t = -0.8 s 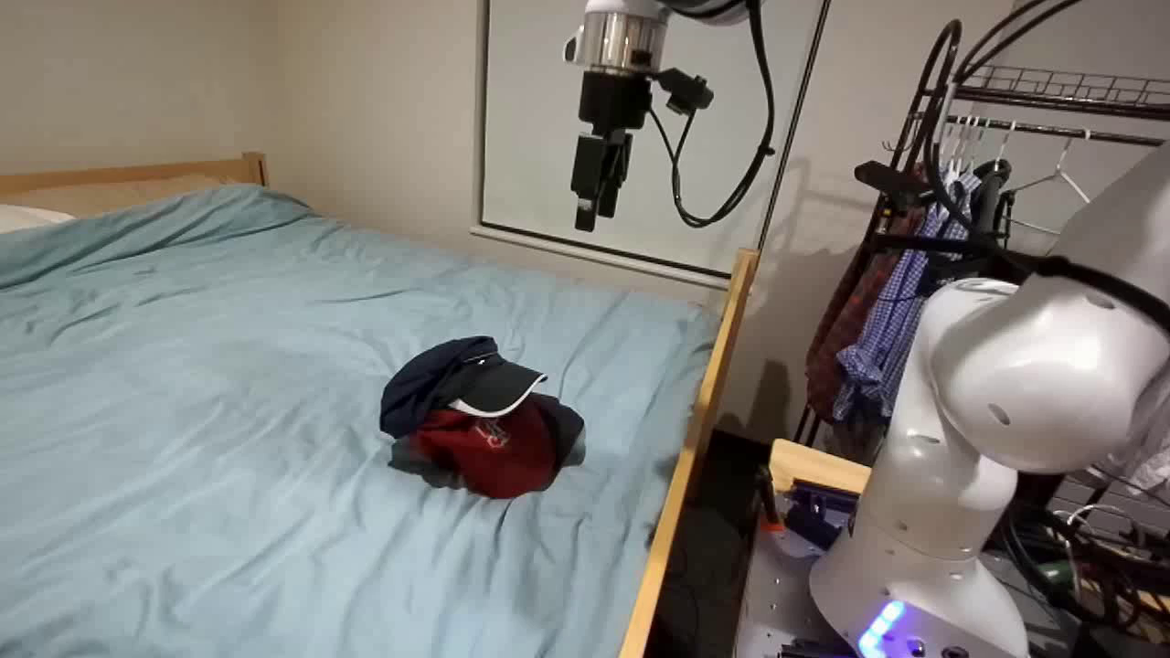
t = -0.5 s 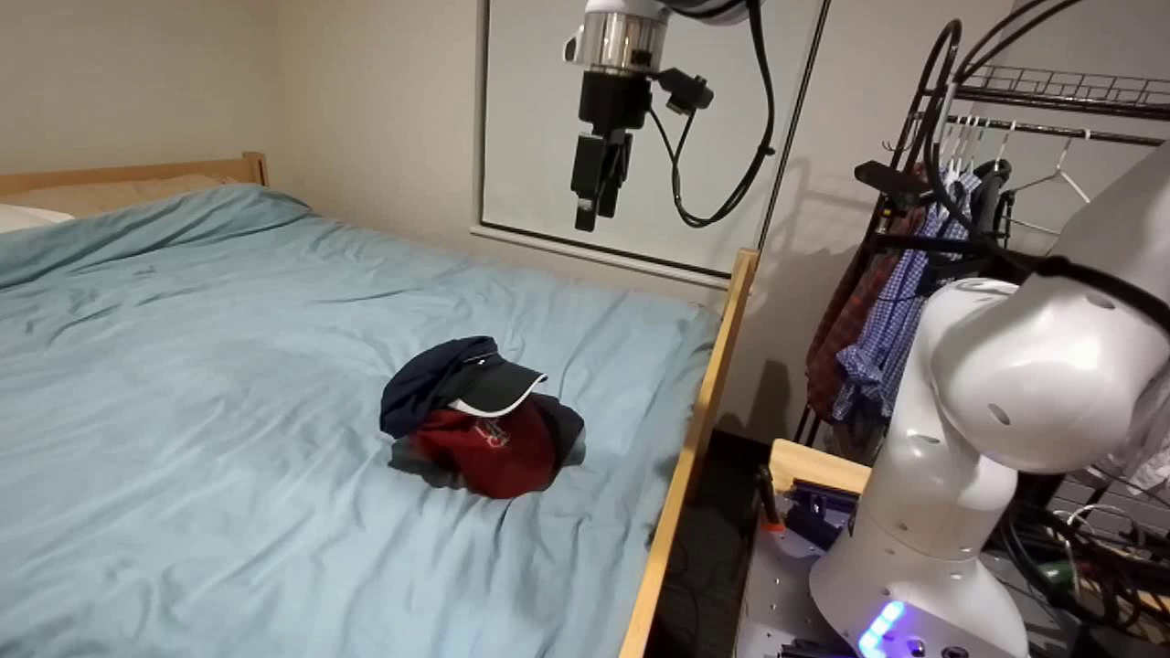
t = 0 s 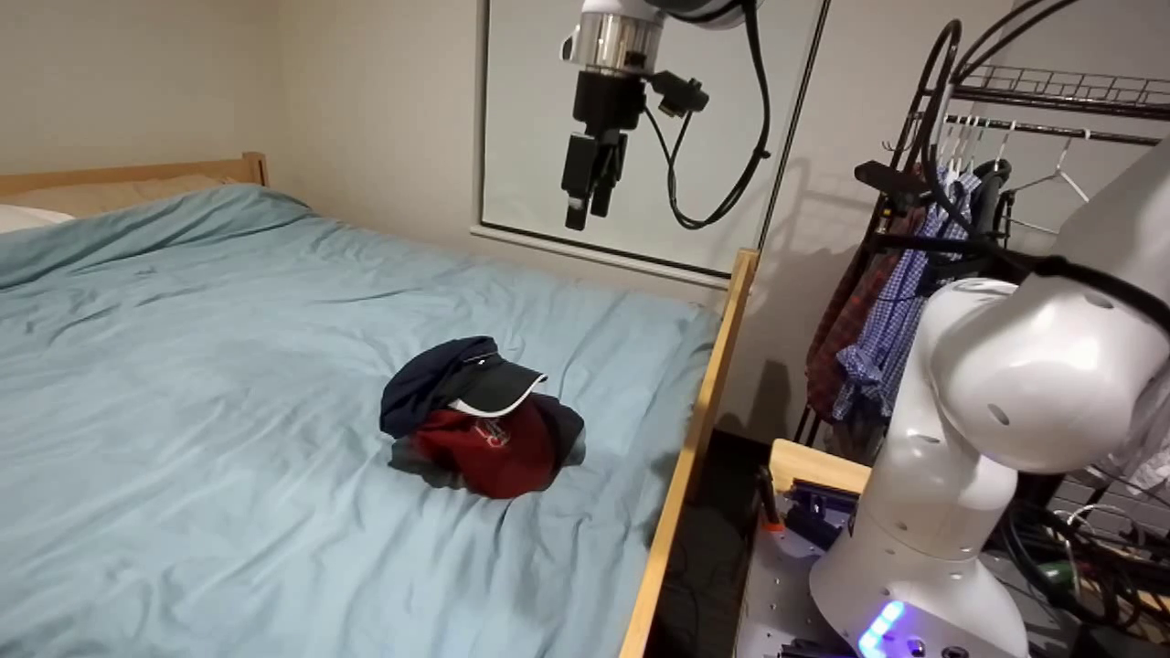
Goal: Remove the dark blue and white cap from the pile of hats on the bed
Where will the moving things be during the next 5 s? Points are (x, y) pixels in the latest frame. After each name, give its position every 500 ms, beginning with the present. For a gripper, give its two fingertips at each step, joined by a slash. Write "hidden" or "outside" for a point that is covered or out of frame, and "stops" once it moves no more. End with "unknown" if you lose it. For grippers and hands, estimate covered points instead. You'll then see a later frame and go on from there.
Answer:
gripper: (598, 216)/(575, 228) (561, 244)/(525, 254) (509, 277)/(464, 279) (484, 287)/(437, 289) (482, 300)/(434, 301) (469, 328)/(420, 327) (469, 343)/(417, 339) (471, 331)/(418, 324) (473, 337)/(418, 329) (472, 342)/(420, 335) (454, 357)/(413, 351)

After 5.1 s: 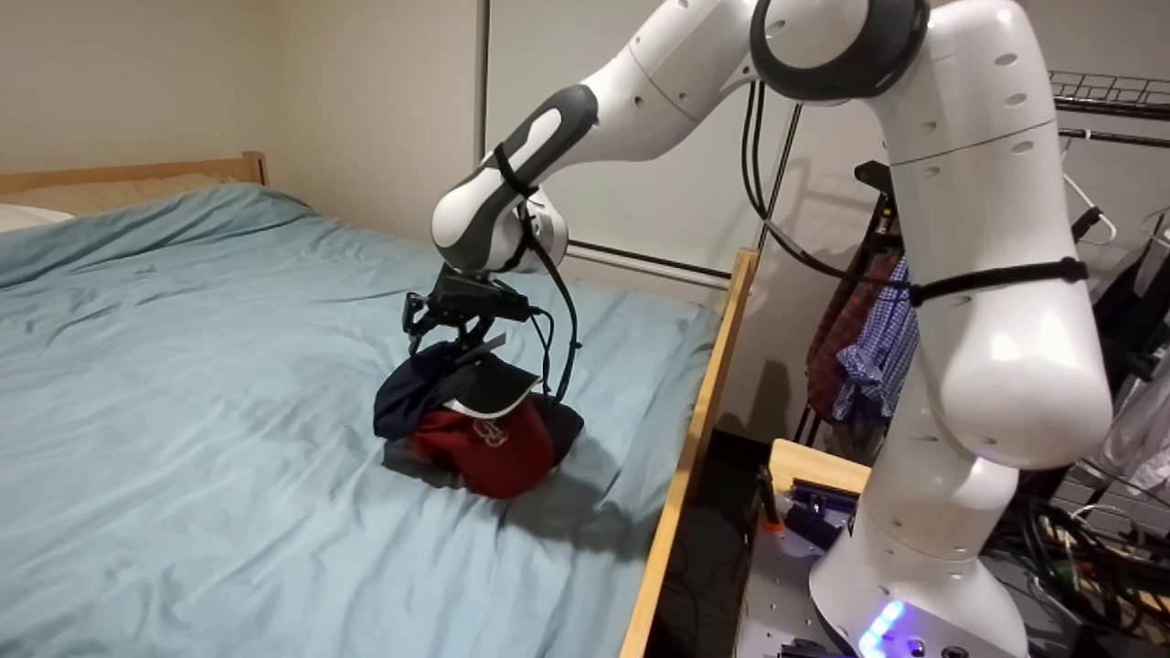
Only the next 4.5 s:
dark blue and white cap: (420, 387) (416, 387) (399, 378) (332, 373) (319, 392) (321, 467) (324, 529) stops
black cap with white trim: (475, 391) (472, 391) (457, 390) (438, 393) stops
gripper: (451, 359)/(413, 353) (431, 358)/(418, 356) (404, 339)/(402, 339) (324, 325)/(322, 325) (303, 345)/(302, 345) (287, 424)/(285, 424) (360, 489)/(359, 490) (389, 484)/(369, 487) (390, 428)/(345, 439) (444, 350)/(396, 373)

